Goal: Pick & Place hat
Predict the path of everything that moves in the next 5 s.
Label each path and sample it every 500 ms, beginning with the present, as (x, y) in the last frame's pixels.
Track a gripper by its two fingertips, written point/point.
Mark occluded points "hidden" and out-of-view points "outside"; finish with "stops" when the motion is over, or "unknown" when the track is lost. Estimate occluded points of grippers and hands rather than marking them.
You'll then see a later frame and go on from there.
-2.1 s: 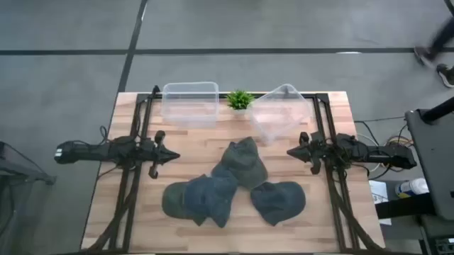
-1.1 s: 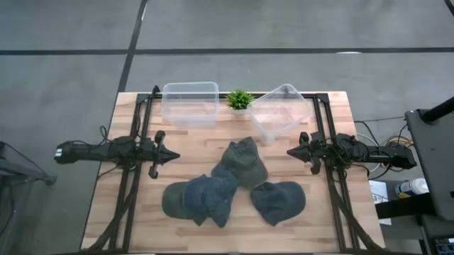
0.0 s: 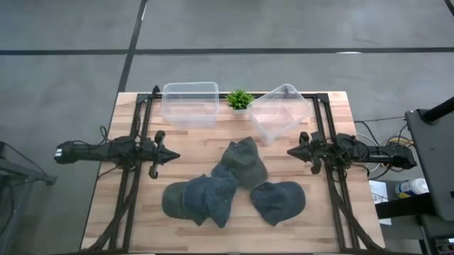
robot's right gripper: (287, 152)/(287, 152) (286, 148)/(286, 148) (286, 144)/(286, 144) (286, 146)/(286, 146) (292, 158)/(292, 158) (302, 173)/(307, 170) (296, 180)/(302, 175) (299, 187)/(305, 182) (295, 196)/(301, 193) (291, 194)/(295, 193) (294, 194)/(294, 194)

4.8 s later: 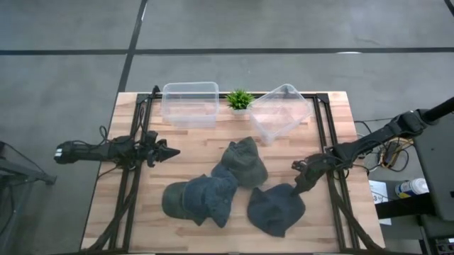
navy blue cap: (276, 210) (288, 195) (296, 114) (296, 86) (286, 87) (278, 90) (283, 103) (283, 113) (278, 117) (275, 116) (274, 115)
robot's right gripper: (291, 196)/(291, 196) (306, 183)/(306, 183) (323, 121)/(323, 121) (321, 99)/(321, 99) (307, 91)/(307, 91) (297, 89)/(297, 89) (300, 98)/(300, 98) (298, 109)/(298, 109) (288, 109)/(288, 109) (278, 108)/(278, 107) (279, 103)/(280, 98)

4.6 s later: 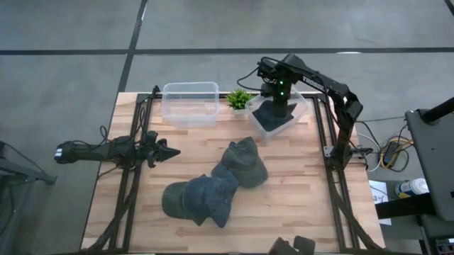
dark green cap: (244, 163) (244, 163) (244, 163) (244, 163) (244, 163) (244, 163) (242, 161) (238, 156) (237, 157) (234, 159) (237, 153)
blue denim cap: (231, 168) (231, 168) (231, 168) (231, 168) (231, 168) (231, 168) (229, 167) (226, 165) (227, 166) (228, 169) (240, 167)
robot's right gripper: (278, 108)/(278, 108) (277, 100)/(279, 94) (274, 103)/(281, 96) (281, 145)/(291, 141) (266, 173)/(274, 177) (258, 180)/(264, 186) (257, 176)/(261, 180) (253, 171)/(256, 175) (253, 168)/(255, 170) (248, 168)/(248, 168) (255, 159)/(255, 159)

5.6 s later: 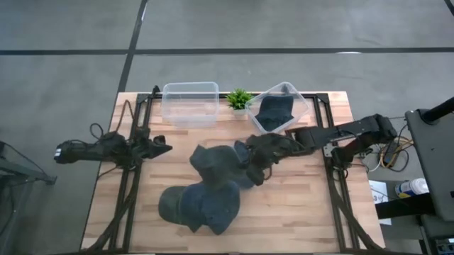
dark green cap: (217, 165) (209, 161) (209, 121) (211, 104) (211, 121) (209, 151) (201, 164) (196, 165) stops
robot's left gripper: (174, 149)/(174, 149) (172, 148)/(172, 148) (172, 149)/(172, 149) (173, 150)/(173, 150) (173, 144)/(173, 144) (177, 133)/(176, 138) (188, 137)/(189, 143) (193, 128)/(195, 136) (203, 137)/(203, 146) (208, 141)/(207, 148) (207, 144)/(207, 150)
robot's right gripper: (238, 167)/(239, 167) (227, 163)/(227, 163) (231, 118)/(231, 117) (230, 101)/(230, 101) (239, 120)/(239, 120) (227, 143)/(227, 143) (216, 156)/(216, 156) stops

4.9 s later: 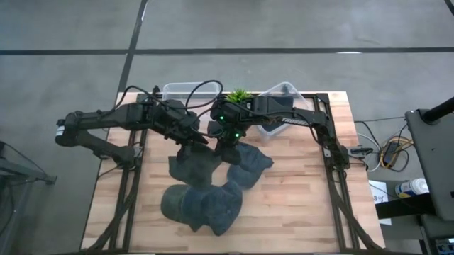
dark green cap: (194, 164) (194, 164) (192, 157) (187, 129) (180, 103) (178, 89) (177, 94) (179, 97) (183, 98) (186, 101) (189, 107)
robot's left gripper: (208, 144)/(207, 150) (207, 144)/(207, 149) (205, 146)/(205, 147) (191, 117)/(191, 117) (170, 81)/(170, 81) (172, 78)/(172, 78) (169, 87)/(169, 87) (170, 92)/(170, 93) (171, 94)/(171, 94) (177, 99)/(177, 99) (180, 105)/(180, 106)
robot's right gripper: (215, 155)/(214, 155) (214, 154)/(214, 154) (217, 154)/(217, 151) (230, 147)/(229, 138) (220, 142)/(220, 135) (212, 152)/(212, 145) (209, 151)/(209, 145) stops

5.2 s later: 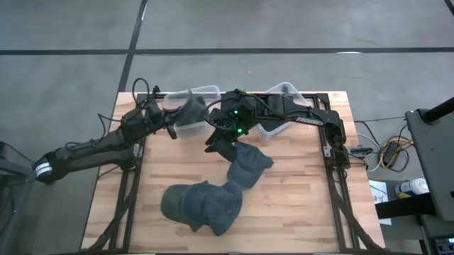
robot's left gripper: (182, 108)/(182, 108) (178, 109)/(178, 109) (175, 106)/(176, 106) (172, 100)/(175, 102) (171, 97)/(174, 101) (153, 110)/(155, 113) (165, 134)/(166, 138) (162, 157)/(165, 160) (162, 181)/(166, 184) (160, 191)/(164, 193) (162, 195)/(166, 198)
robot's right gripper: (206, 151)/(206, 145) (206, 151)/(206, 145) (206, 153)/(206, 147) (205, 153)/(205, 147) (213, 148)/(213, 142) (222, 145)/(223, 138) (229, 145)/(230, 138) (238, 139)/(239, 133) (239, 143)/(240, 136) (238, 147)/(239, 141) (236, 149)/(237, 143)

